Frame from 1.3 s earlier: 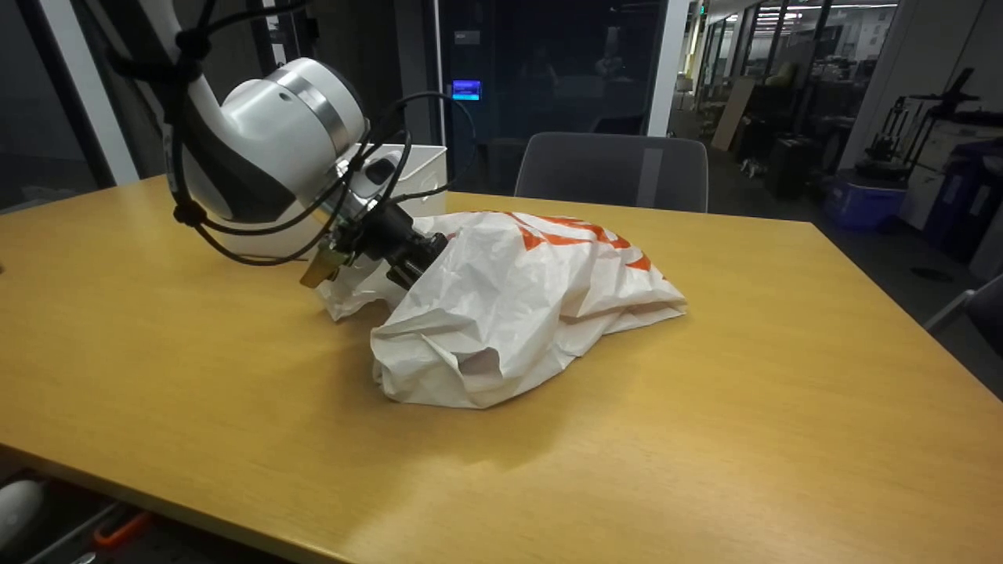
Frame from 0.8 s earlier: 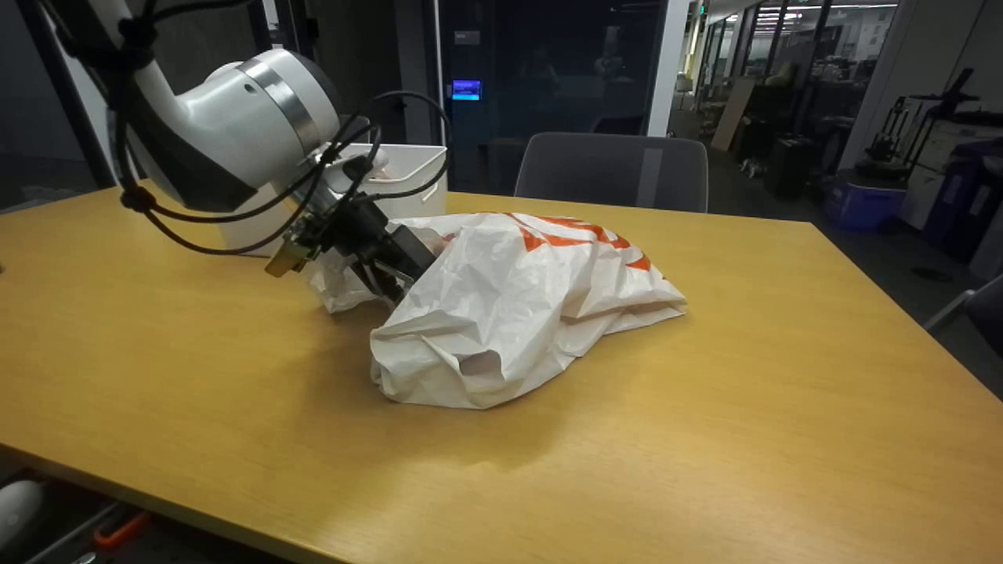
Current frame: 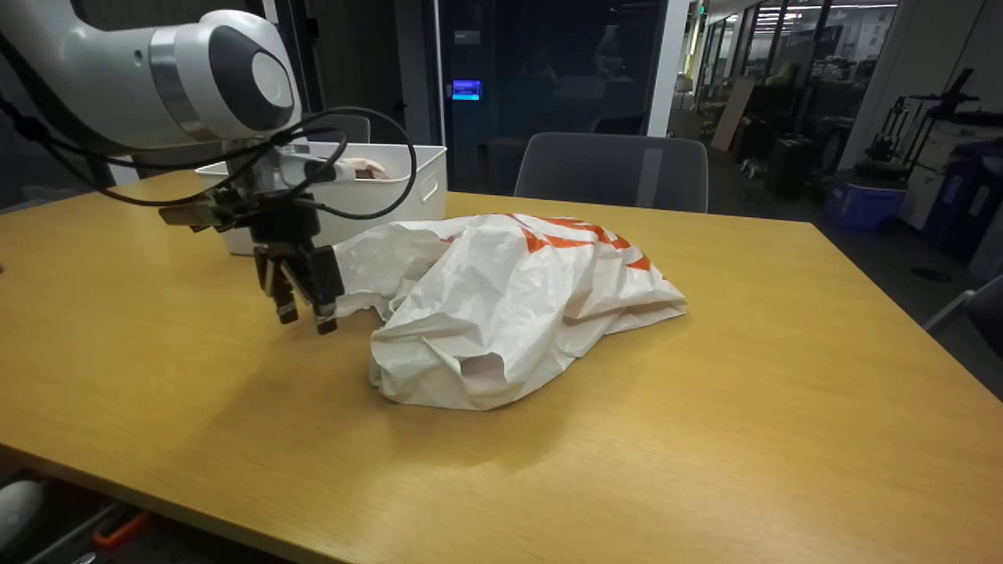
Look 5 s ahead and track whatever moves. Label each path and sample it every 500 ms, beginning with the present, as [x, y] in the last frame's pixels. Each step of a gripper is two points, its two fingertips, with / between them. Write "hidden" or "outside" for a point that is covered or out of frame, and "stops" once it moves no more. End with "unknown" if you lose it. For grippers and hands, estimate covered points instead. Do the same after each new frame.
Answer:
white plastic bag with red bullseye: [501, 298] [501, 298] [501, 298] [501, 298] [501, 298] [501, 299] [500, 302] [429, 315] [348, 330] [308, 321] [316, 284]
gripper: [330, 332]/[294, 324] [306, 306]/[266, 287] [326, 289]/[281, 275] [322, 286]/[276, 277] [351, 277]/[310, 274] [367, 300]/[344, 299] [361, 300]/[360, 300] [310, 318]/[308, 318] [209, 325]/[207, 325] [195, 251]/[193, 250] [237, 193]/[235, 193]

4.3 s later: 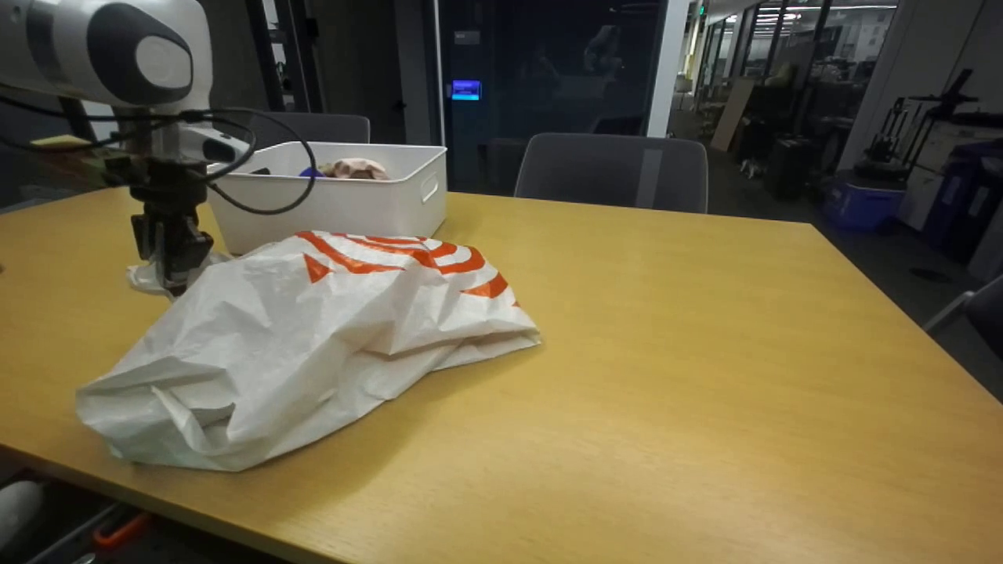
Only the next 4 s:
white plastic bag with red bullseye: [304, 338] [312, 301] [320, 264] [329, 234] [349, 240] [359, 254] [354, 252] stops
gripper: [177, 294]/[176, 293] [217, 216]/[215, 216] [250, 156]/[248, 156] [263, 85]/[262, 86] [326, 117]/[325, 119] [330, 162]/[315, 169] [264, 140]/[231, 130] [175, 89]/[156, 79] [157, 89]/[145, 83]

